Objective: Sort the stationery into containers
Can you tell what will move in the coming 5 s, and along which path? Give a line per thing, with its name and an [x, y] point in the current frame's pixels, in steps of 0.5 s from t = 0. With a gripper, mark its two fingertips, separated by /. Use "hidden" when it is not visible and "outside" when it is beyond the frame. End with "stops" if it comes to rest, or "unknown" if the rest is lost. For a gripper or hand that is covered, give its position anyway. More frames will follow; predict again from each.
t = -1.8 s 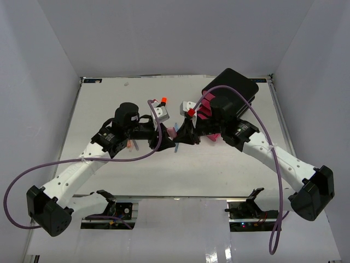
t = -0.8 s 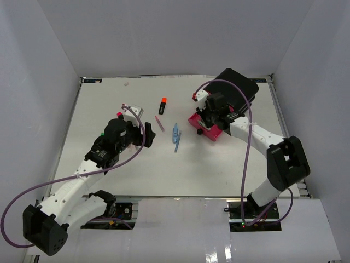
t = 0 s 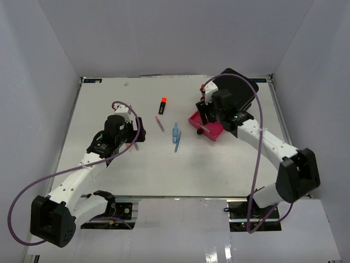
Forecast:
translucent orange correction tape pen: [128, 141] [128, 141] [128, 141] [128, 141] [127, 141] [127, 141] [127, 122] [154, 115] [159, 127] [143, 151] [127, 172]
robot's left gripper: [127, 131]/[144, 131] [116, 139]/[133, 134] [115, 140]/[127, 135] [120, 142]/[130, 138] [122, 143]/[132, 140] [124, 143]/[129, 141] [122, 133]/[127, 132] [150, 123]/[155, 125] [156, 127]/[160, 131] [158, 129]/[161, 132] [137, 138]/[150, 139]
robot's right gripper: [201, 116]/[213, 110] [200, 134]/[215, 126] [199, 140]/[213, 132] [199, 140]/[213, 132] [199, 141]/[213, 133] [199, 142]/[213, 133] [198, 143]/[211, 135] [191, 131]/[202, 121] [169, 118]/[179, 112] [164, 115]/[174, 111] [181, 139]/[193, 134]

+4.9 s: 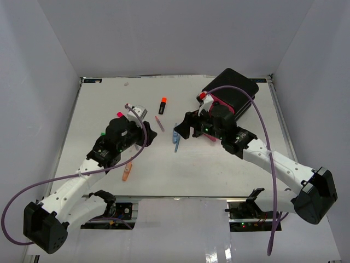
translucent orange correction tape pen: [127, 172] [127, 172] [127, 172] [135, 169] [143, 167] [144, 166] [144, 166] [143, 166] [140, 165] [142, 161] [147, 145]
robot's left gripper: [149, 130]/[156, 133] [122, 164]/[138, 158] [120, 172]/[136, 165] [129, 170]/[140, 166] [142, 168]/[151, 165] [143, 170]/[152, 165] [143, 170]/[150, 166] [134, 169]/[145, 163] [134, 165]/[143, 160] [136, 162]/[140, 159] [141, 144]/[146, 141]
robot's right gripper: [175, 128]/[186, 123] [187, 149]/[198, 142] [188, 153]/[198, 145] [188, 152]/[198, 144] [188, 152]/[198, 144] [188, 154]/[198, 146] [189, 157]/[199, 148] [190, 158]/[199, 149] [190, 158]/[199, 149] [189, 159]/[199, 150] [180, 161]/[189, 151]

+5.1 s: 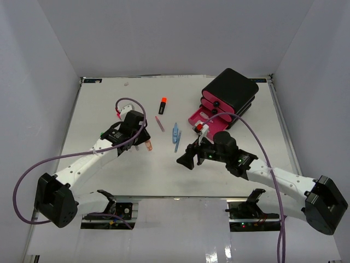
translucent orange correction tape pen: [148, 143] [156, 133] [158, 129] [158, 128] [159, 128] [163, 134] [166, 137] [169, 139] [171, 139] [171, 137] [172, 136]
robot's left gripper: [143, 137]/[148, 135] [153, 126]/[157, 124] [155, 123]/[159, 122] [155, 123]/[159, 122] [155, 124]/[159, 122] [149, 123]/[158, 120] [154, 124]/[165, 123] [160, 125]/[169, 126] [159, 131]/[167, 130] [164, 130]/[168, 129] [165, 129]/[166, 129]
robot's right gripper: [176, 160]/[185, 150] [155, 139]/[166, 133] [152, 137]/[160, 133] [155, 135]/[158, 134] [157, 135]/[159, 135] [163, 144]/[165, 143] [171, 147]/[173, 146] stops

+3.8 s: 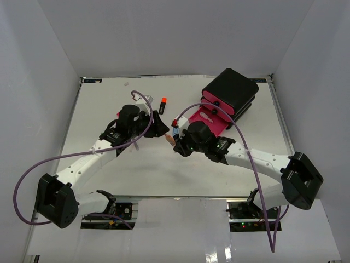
translucent orange correction tape pen: [171, 140] [171, 138] [172, 136] [172, 134] [173, 133] stops
robot's left gripper: [160, 128]/[169, 129] [161, 131]/[168, 130] [165, 129]/[167, 128] [163, 129]/[164, 128] [159, 134]/[164, 133] [154, 139]/[161, 139] [159, 120]/[167, 120] [165, 121]/[170, 121] [167, 123]/[173, 123] [169, 126]/[172, 126] [169, 126]/[171, 126]
robot's right gripper: [174, 149]/[175, 147] [172, 148]/[174, 146] [172, 147]/[174, 145] [173, 147]/[174, 146] [175, 144]/[177, 142] [177, 142]/[178, 140] [178, 143]/[180, 142] stops

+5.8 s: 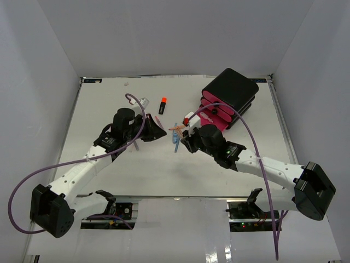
robot's left gripper: [166, 133]/[166, 133] [166, 135]/[166, 135] [166, 124]/[171, 123] [169, 122]/[174, 121] [171, 123]/[174, 123] [171, 124]/[172, 124] [169, 122]/[170, 122] [168, 125]/[169, 125] [168, 127]/[169, 126] stops

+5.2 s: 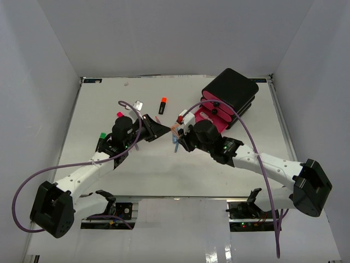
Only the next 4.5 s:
translucent orange correction tape pen: [175, 129] [174, 127] [173, 125] [172, 125] [171, 126] [174, 132] [178, 141] [178, 145] stops
robot's left gripper: [169, 130]/[170, 129] [170, 131]/[171, 130] [172, 129]/[173, 129] [172, 130]/[175, 129] [166, 129]/[173, 130] [159, 121]/[169, 133] [167, 131]/[172, 145] [170, 137]/[172, 149] [175, 142]/[175, 150] [177, 143]/[177, 150]
robot's right gripper: [178, 139]/[180, 137] [177, 139]/[179, 137] [176, 137]/[177, 135] [172, 132]/[174, 130] [171, 131]/[172, 130] [175, 138]/[176, 136] [180, 147]/[181, 145] [180, 151]/[180, 149] stops

